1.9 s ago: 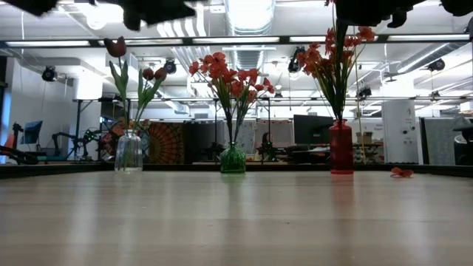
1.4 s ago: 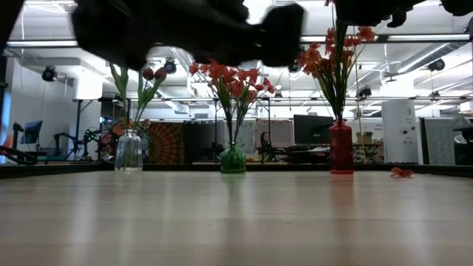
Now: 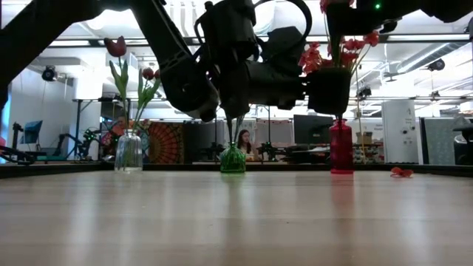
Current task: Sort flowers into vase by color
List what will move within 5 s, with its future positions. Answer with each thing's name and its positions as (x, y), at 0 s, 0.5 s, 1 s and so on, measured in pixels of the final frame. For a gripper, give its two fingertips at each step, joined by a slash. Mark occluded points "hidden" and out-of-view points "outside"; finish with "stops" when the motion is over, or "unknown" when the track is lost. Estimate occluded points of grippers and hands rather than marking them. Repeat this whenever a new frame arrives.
red flower bunch: (337, 46) (336, 50) (336, 52) (336, 53) (338, 56) (339, 57) (340, 59) (345, 69) stops
robot's left gripper: (301, 85)/(321, 87) (300, 87)/(320, 89) (300, 87)/(320, 89) (300, 83)/(320, 86) (279, 63)/(297, 66) (229, 26)/(243, 25) (196, 23)/(208, 20) (204, 20)/(215, 15) (210, 15)/(220, 10) outside outside
robot's right gripper: (330, 32)/(331, 32) (328, 37)/(328, 37) (328, 37)/(328, 37) (326, 38)/(329, 37) (326, 39)/(334, 38) (324, 37)/(337, 35) (319, 37)/(336, 36) (322, 36)/(342, 36) (323, 22)/(342, 24) outside outside

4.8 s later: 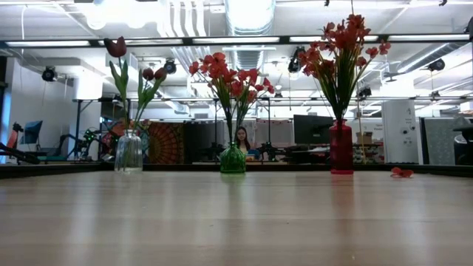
robot's left gripper: outside outside (147, 1)/outside outside (112, 20)/(98, 9) (117, 56)/(104, 47) (118, 58)/(104, 50) (118, 61)/(105, 53) stops
robot's right gripper: outside outside outside outside/(347, 4) (385, 3)/(366, 24) (387, 21)/(369, 32) (385, 26)/(368, 36) stops

